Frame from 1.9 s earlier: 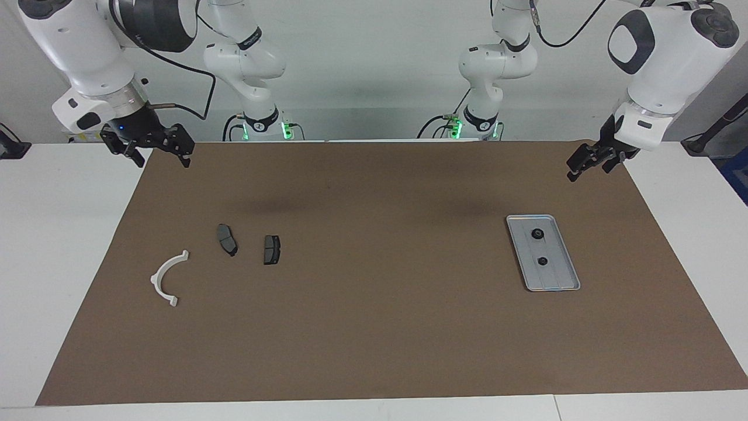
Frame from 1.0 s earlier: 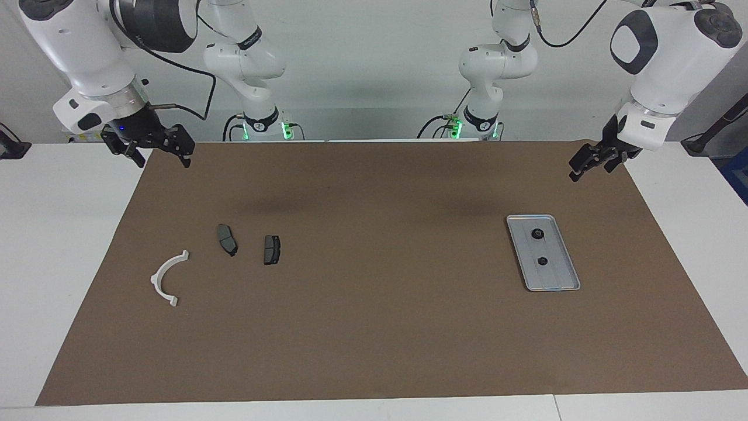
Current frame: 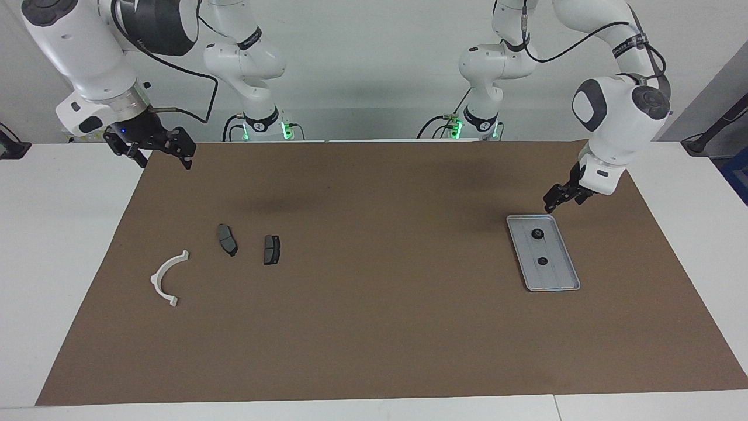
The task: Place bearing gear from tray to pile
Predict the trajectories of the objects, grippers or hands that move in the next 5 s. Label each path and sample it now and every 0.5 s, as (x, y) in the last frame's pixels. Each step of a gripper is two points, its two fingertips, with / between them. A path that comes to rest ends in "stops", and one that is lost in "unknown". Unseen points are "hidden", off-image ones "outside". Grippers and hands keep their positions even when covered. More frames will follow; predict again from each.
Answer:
larger black bearing gear: (538, 234) (538, 234) (538, 234) (538, 234) (538, 234) (536, 234) (533, 233) (512, 234) (434, 230) (390, 240) (381, 240)
robot's left gripper: (550, 210)/(578, 202) (540, 219)/(568, 215) (533, 231)/(558, 227) (528, 234)/(553, 230) (529, 235)/(549, 232) (529, 236)/(542, 235) (532, 235)/(542, 233) (494, 236)/(504, 231) (432, 235)/(439, 227) (387, 246)/(395, 239) (380, 245)/(387, 238)
robot's right gripper: (145, 165)/(187, 166) (145, 165)/(187, 166) (145, 165)/(186, 166) (148, 165)/(189, 167) (151, 164)/(191, 165) (151, 164)/(192, 165) (154, 164)/(194, 165) (154, 163)/(194, 165) (153, 163)/(193, 165) (156, 171)/(195, 172) (159, 178)/(198, 180)

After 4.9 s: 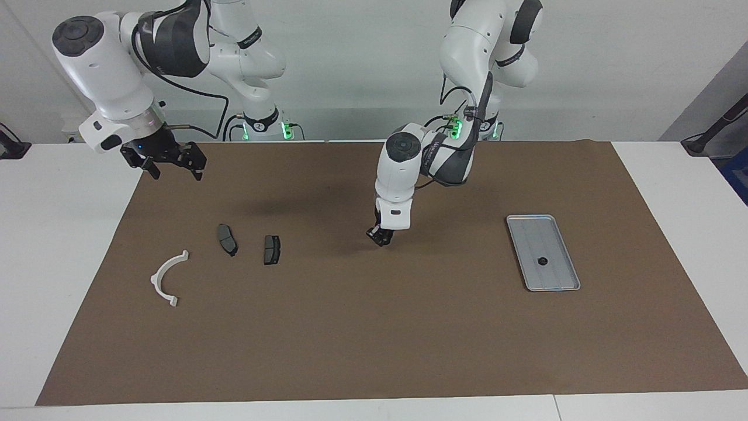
robot's left gripper: (380, 245)/(388, 238) (382, 246)/(389, 238) (383, 247)/(390, 240) (381, 249)/(398, 233) (428, 249)/(448, 231) (507, 251)/(530, 238) (533, 253)/(556, 245) (538, 257)/(561, 252) (538, 261)/(558, 257) (536, 263)/(555, 259) (538, 263)/(550, 260)
robot's right gripper: (158, 176)/(198, 177) (162, 182)/(201, 183) (164, 187)/(202, 188) (167, 198)/(206, 198) (180, 213)/(220, 211) (256, 239)/(296, 235) (335, 230)/(371, 226) (372, 237)/(406, 235) (372, 251)/(404, 249) (373, 246)/(405, 244) (376, 243)/(406, 241)

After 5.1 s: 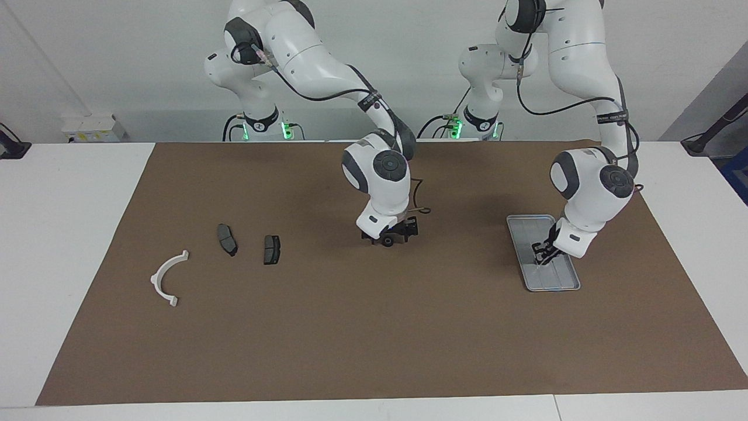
larger black bearing gear: (388, 241) (388, 241) (387, 241) (365, 245) (289, 255) (209, 262) (190, 262) (199, 268) (202, 272) stops
smaller black bearing gear: (541, 260) (539, 256) (535, 250) (509, 245) (462, 243) (402, 239) (389, 239) (394, 241) stops
robot's left gripper: (540, 262)/(547, 261) (537, 258)/(544, 256) (536, 252)/(542, 249) (502, 247)/(508, 242) (458, 247)/(461, 242) (400, 242)/(404, 237) (390, 244)/(395, 239) (394, 244)/(399, 240) (393, 248)/(403, 237) (427, 254)/(443, 232) (514, 220)/(534, 200)
robot's right gripper: (374, 243)/(405, 241) (379, 244)/(398, 243) (383, 244)/(394, 243) (358, 249)/(371, 248) (283, 259)/(297, 257) (194, 265)/(208, 260) (186, 266)/(199, 261) (193, 272)/(206, 268) (197, 275)/(209, 271) stops

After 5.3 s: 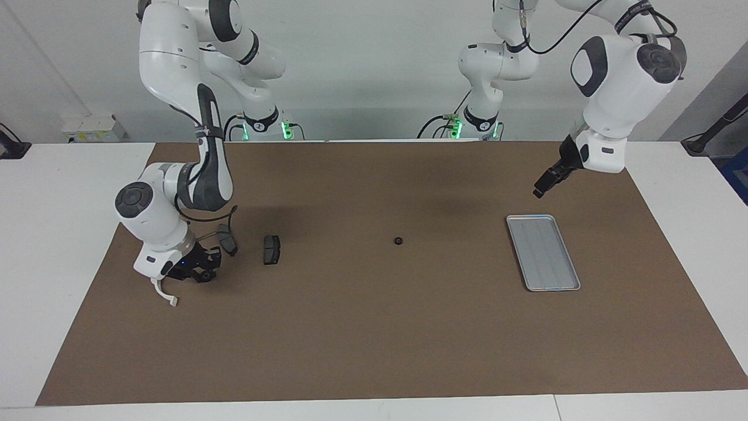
robot's left gripper: (540, 194)/(562, 177) (556, 173)/(582, 161) (558, 184)/(585, 172) (564, 193)/(590, 181) (562, 192)/(590, 181) (558, 191)/(587, 181) (555, 189)/(585, 180) stops
robot's right gripper: (199, 280)/(213, 275) (203, 269)/(231, 261) (274, 231)/(304, 225) (352, 202)/(379, 199) (368, 216)/(395, 212) (384, 230)/(410, 226) (385, 238)/(410, 234) (386, 240)/(411, 236) (388, 243)/(410, 240) (389, 244)/(405, 241) (394, 243)/(402, 242)

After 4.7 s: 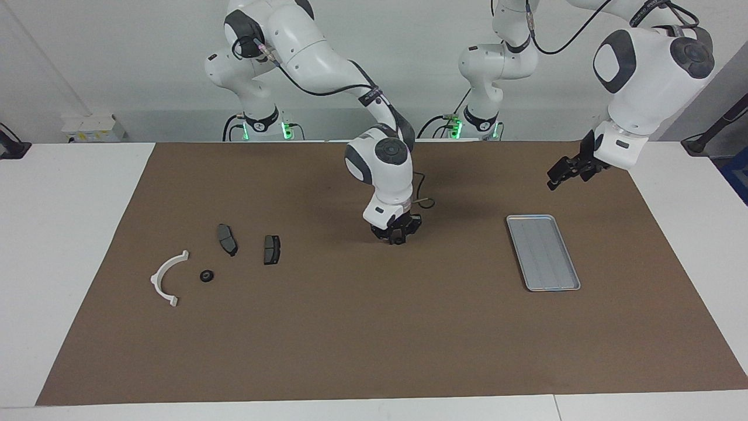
smaller black bearing gear: (399, 241) (392, 243) (356, 256) (309, 266) (262, 272) (240, 273) stops
robot's right gripper: (391, 244)/(403, 242) (394, 243)/(401, 242) (366, 257)/(374, 255) (298, 267)/(307, 264) (242, 278)/(251, 274) (239, 274)/(247, 271) (232, 273)/(240, 269) (230, 274)/(245, 268) (223, 275)/(251, 263) (202, 246)/(234, 236) (167, 175)/(210, 168)

